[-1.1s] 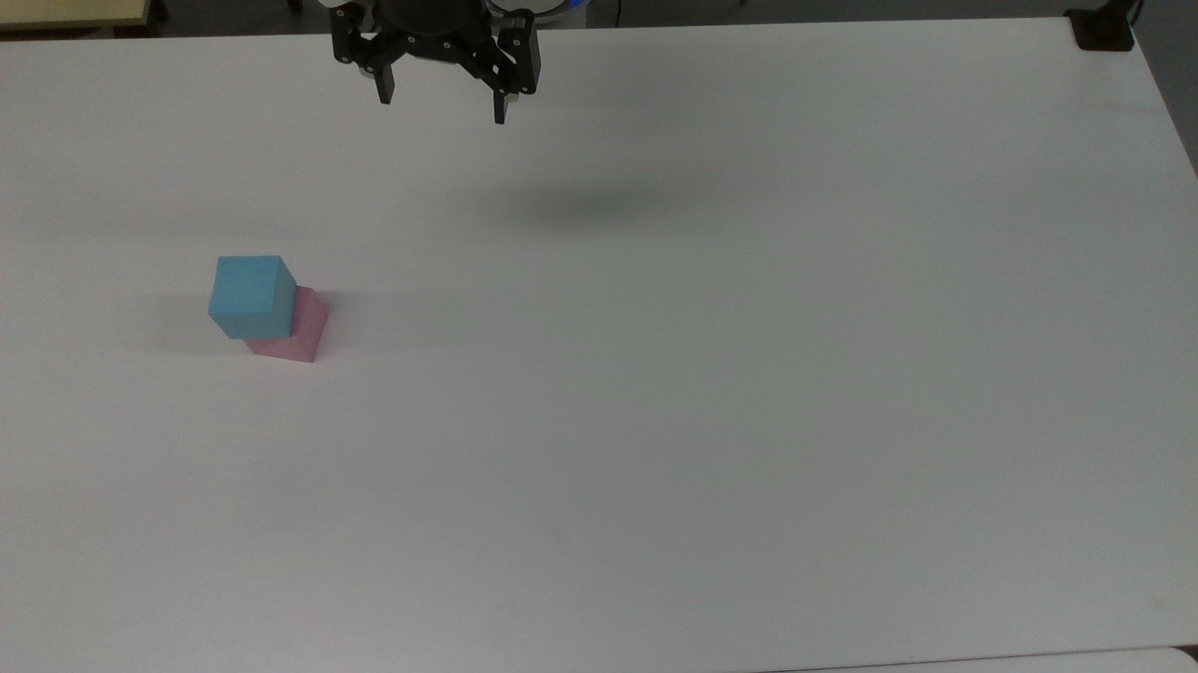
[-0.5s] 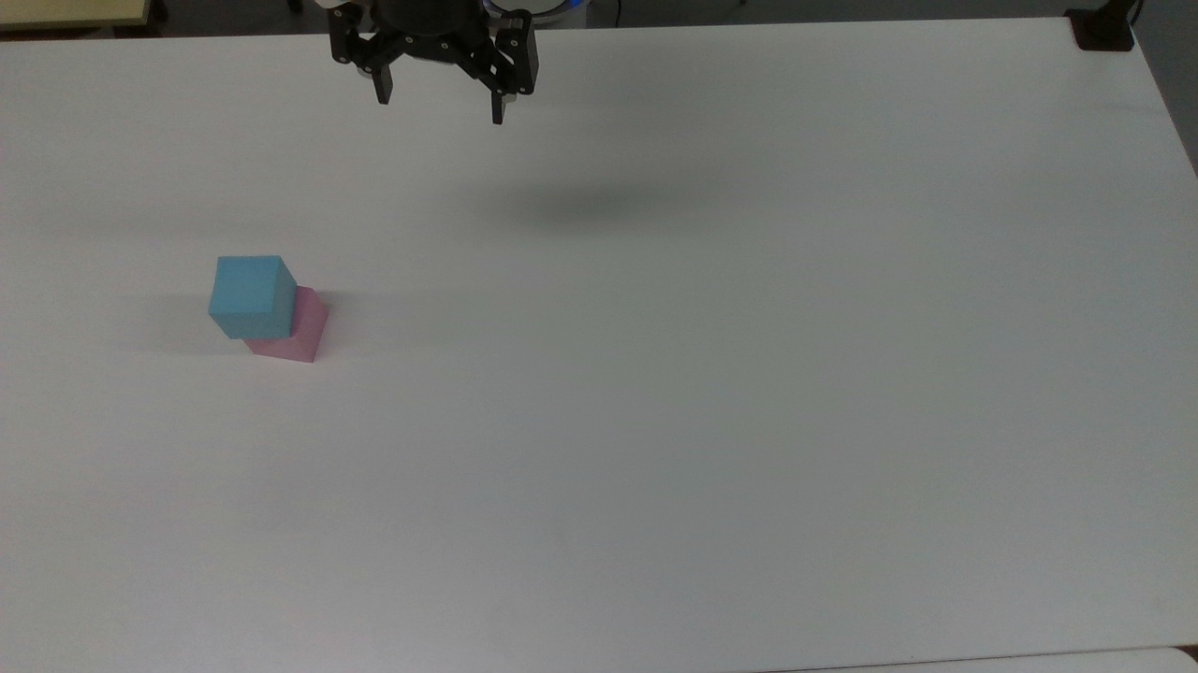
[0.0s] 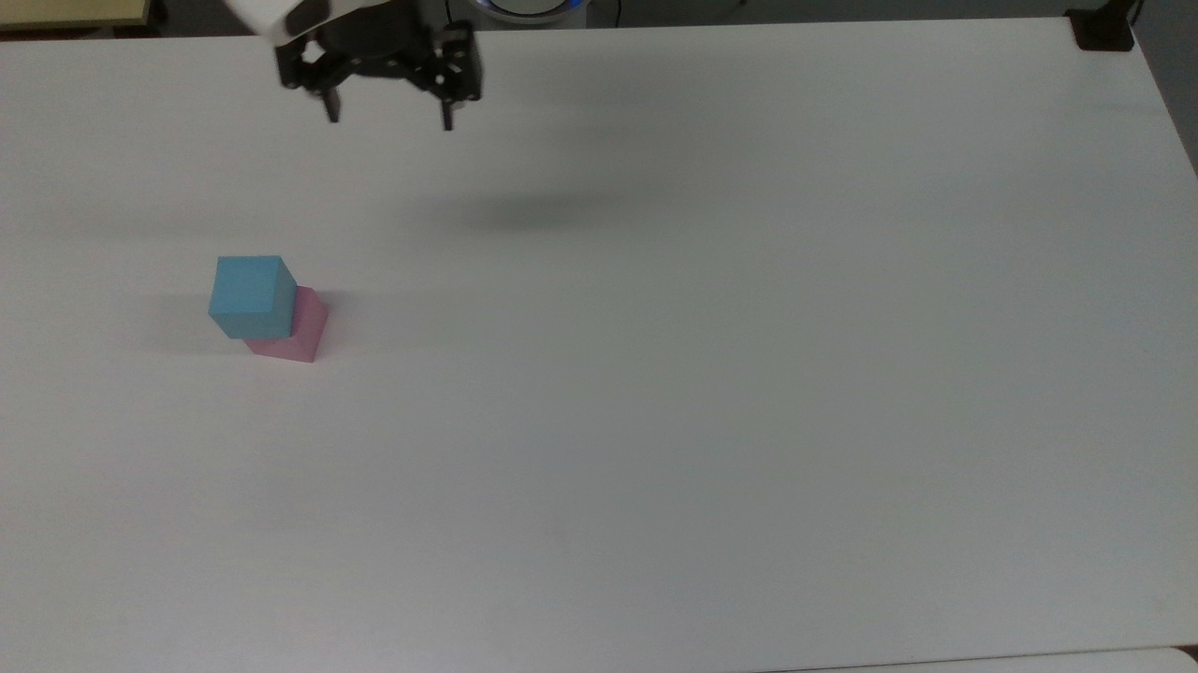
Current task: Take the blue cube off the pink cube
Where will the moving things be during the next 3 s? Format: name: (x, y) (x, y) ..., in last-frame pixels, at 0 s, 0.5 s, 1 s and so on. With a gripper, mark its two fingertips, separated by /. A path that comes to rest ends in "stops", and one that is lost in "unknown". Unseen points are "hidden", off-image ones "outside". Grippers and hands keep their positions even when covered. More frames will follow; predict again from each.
blue cube: (253, 297) (253, 297) (253, 297) (253, 297) (257, 298) (356, 306) (464, 314)
gripper: (341, 115)/(444, 121) (217, 215)/(310, 224) (219, 263)/(309, 272) (215, 264)/(304, 273) (216, 279)/(299, 288) (299, 291)/(354, 293) (489, 304)/(539, 301)

